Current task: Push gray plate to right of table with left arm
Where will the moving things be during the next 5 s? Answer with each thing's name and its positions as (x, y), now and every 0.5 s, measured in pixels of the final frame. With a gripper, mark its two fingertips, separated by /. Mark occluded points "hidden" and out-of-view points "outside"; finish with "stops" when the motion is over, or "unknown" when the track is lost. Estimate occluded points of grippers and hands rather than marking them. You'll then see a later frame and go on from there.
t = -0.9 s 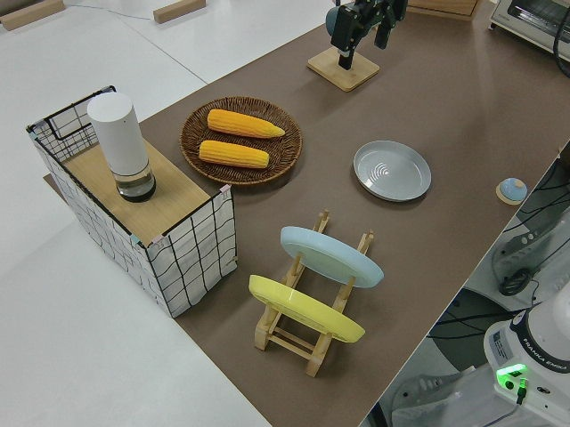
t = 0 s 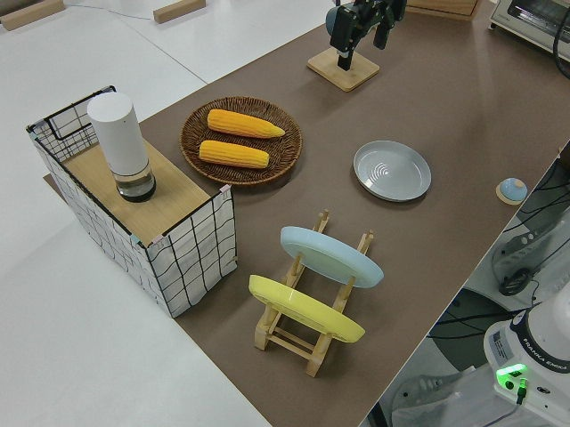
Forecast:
gray plate: (392, 171) (392, 171) (392, 171) (392, 171) (392, 171) (392, 171) (392, 171) (400, 163) (410, 153) (429, 136) (455, 115)
black robot gripper: (344, 68)/(379, 48) (347, 86)/(381, 65) (353, 131)/(384, 110) (358, 168)/(388, 147) (363, 189)/(391, 167) (365, 199)/(386, 181) (367, 201)/(377, 191) (377, 190)/(383, 184) (389, 175)/(394, 170) (411, 156)/(416, 152) (440, 134)/(445, 130)

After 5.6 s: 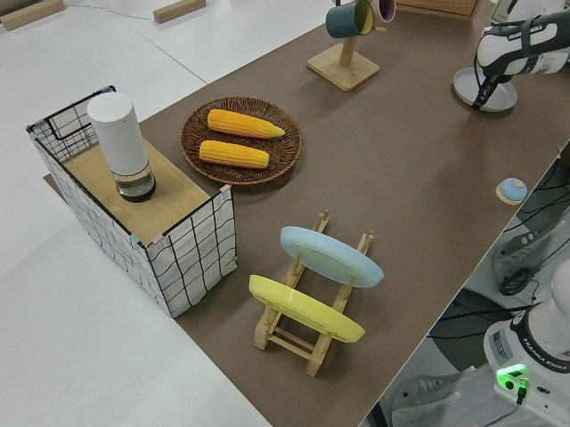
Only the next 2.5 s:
black robot gripper: (476, 109)/(480, 104) (464, 100)/(474, 89) (453, 91)/(468, 73) (437, 81)/(457, 59) (411, 69)/(438, 48) (385, 57)/(418, 37)

